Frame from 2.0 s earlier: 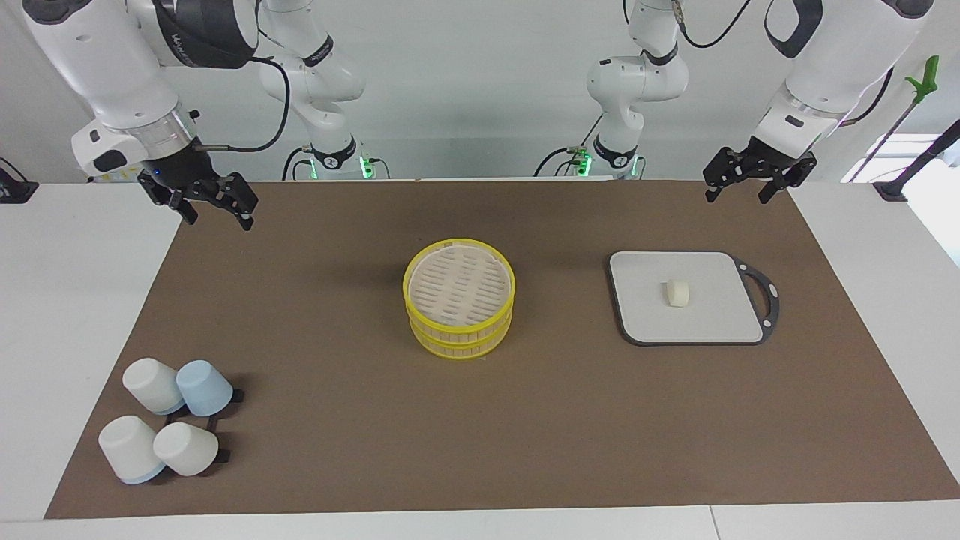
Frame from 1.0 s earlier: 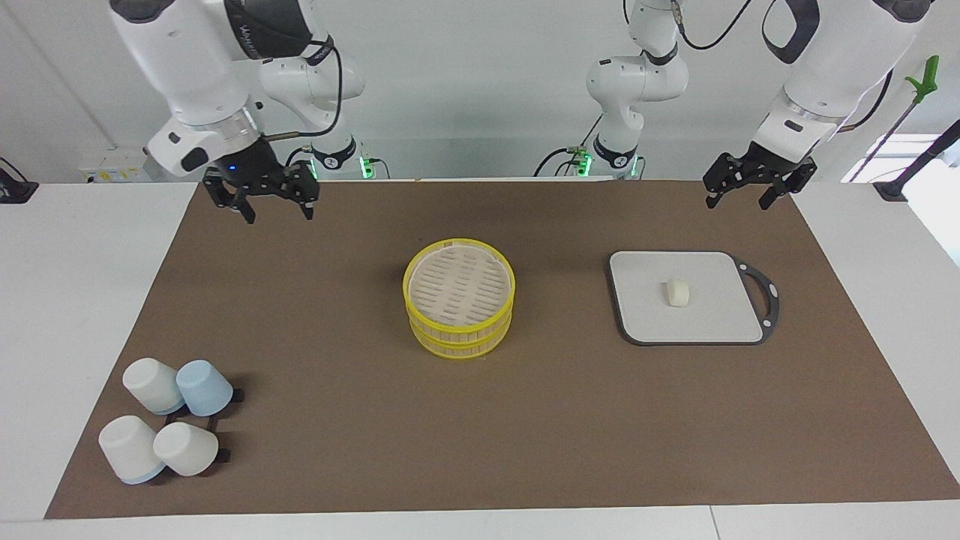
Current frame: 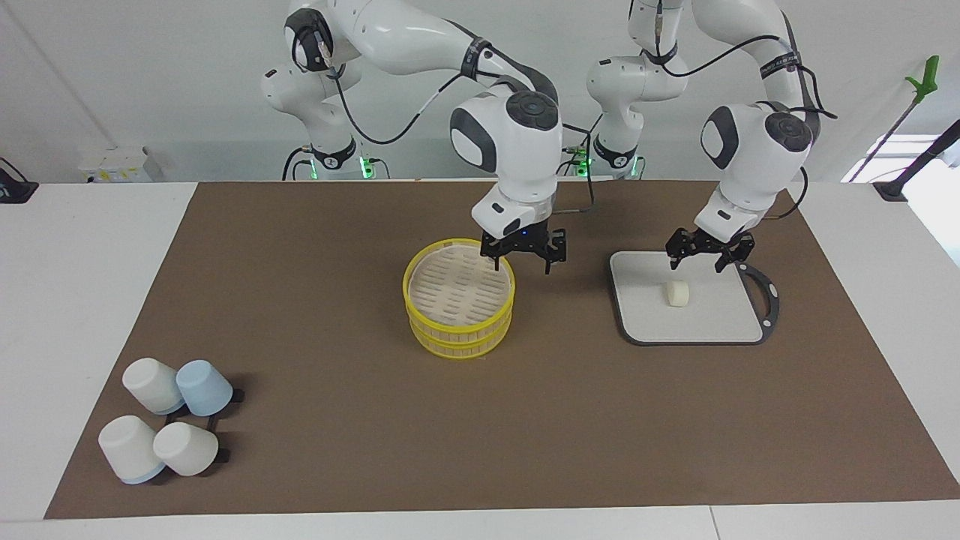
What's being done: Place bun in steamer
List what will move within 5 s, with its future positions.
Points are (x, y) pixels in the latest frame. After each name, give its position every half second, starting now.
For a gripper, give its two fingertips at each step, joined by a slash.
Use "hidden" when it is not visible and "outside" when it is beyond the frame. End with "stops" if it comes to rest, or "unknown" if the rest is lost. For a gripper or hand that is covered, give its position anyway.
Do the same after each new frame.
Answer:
yellow-rimmed bamboo steamer lid: (459, 291) (459, 291) (459, 291) (459, 291) (458, 291) (456, 289) (450, 279) (350, 282) (228, 285) (204, 277) (201, 283)
small white bun: (678, 294) (678, 294) (678, 294) (678, 294) (678, 294) (681, 293) (691, 280) (639, 265) (566, 256) (467, 265) (456, 284)
robot's left gripper: (675, 268)/(716, 270) (664, 289)/(703, 291) (658, 290)/(696, 292) (661, 292)/(692, 294) (669, 295)/(682, 295) (672, 296)/(684, 297) (682, 282)/(695, 282) (630, 265)/(644, 264) (554, 257)/(567, 256) (456, 264)/(469, 264) (447, 292)/(460, 291)
robot's right gripper: (499, 270)/(545, 273) (493, 288)/(537, 289) (487, 286)/(528, 285) (495, 283)/(522, 282) (506, 287)/(513, 286) (508, 286)/(512, 286) (503, 275)/(507, 275) (417, 270)/(421, 269) (297, 263)/(302, 261) (273, 256)/(278, 255) (271, 268)/(276, 267)

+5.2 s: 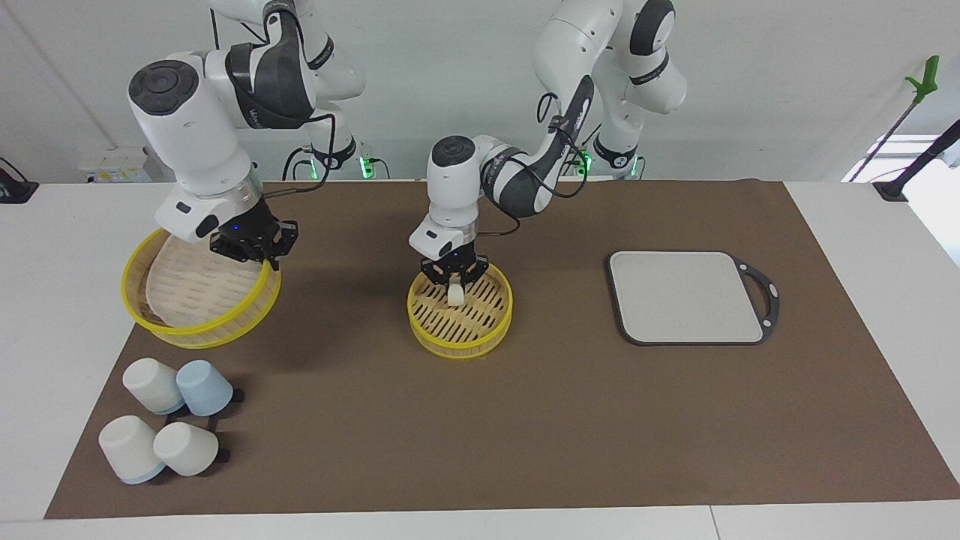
yellow-rimmed bamboo steamer lid: (201, 287) (208, 288) (224, 288) (283, 286) (375, 281) (433, 280) (462, 284) (464, 289) (464, 293) stops
robot's left gripper: (447, 295)/(460, 294) (436, 293)/(471, 291) (464, 285)/(507, 280) (563, 265)/(611, 258) (703, 243)/(751, 236) (717, 231)/(767, 227) (716, 219)/(764, 216) stops
robot's right gripper: (271, 268)/(276, 267) (272, 272)/(277, 271) (291, 273)/(296, 272) (355, 275)/(360, 274) (436, 271)/(440, 270) (500, 279)/(504, 278) (513, 281)/(517, 281) (516, 287)/(521, 287) (518, 295)/(522, 295) (510, 293)/(515, 293) (518, 299)/(522, 299)

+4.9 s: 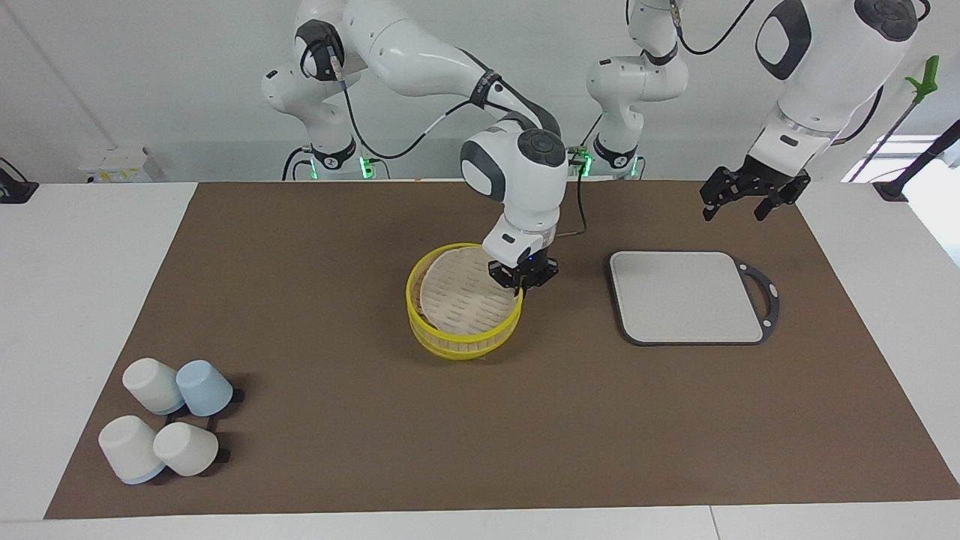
robot's right gripper: (517, 298)/(521, 297) (515, 299)/(519, 299) (512, 297)/(516, 297) (512, 297)/(516, 297) (512, 296)/(516, 296) (511, 295)/(515, 295) (511, 294)/(515, 294) (510, 294)/(514, 294) (505, 294)/(518, 294) (469, 288)/(515, 289) (345, 272)/(397, 274)

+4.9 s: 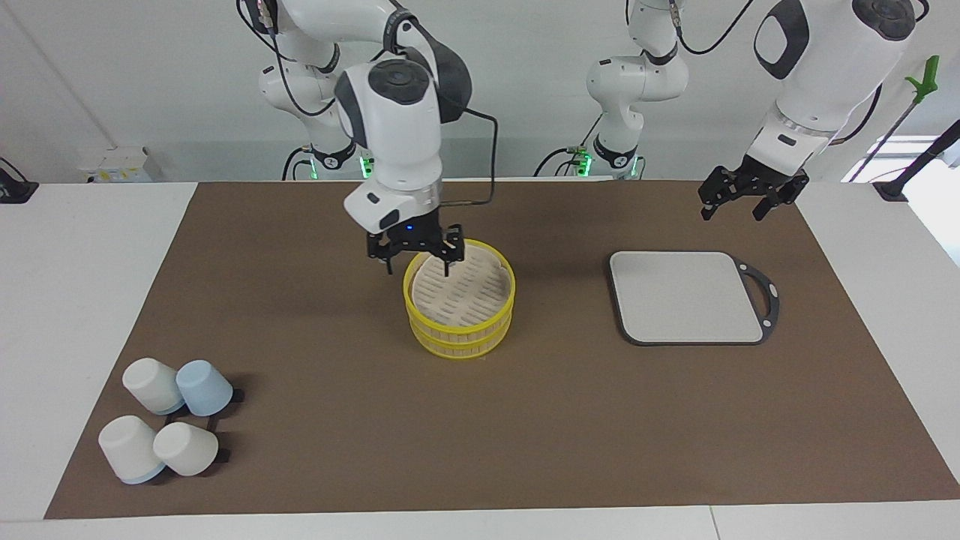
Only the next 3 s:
robot's right gripper: (392, 272)/(443, 274) (236, 264)/(289, 263) (232, 218)/(287, 218) (241, 213)/(294, 212) (243, 224)/(296, 223) stops

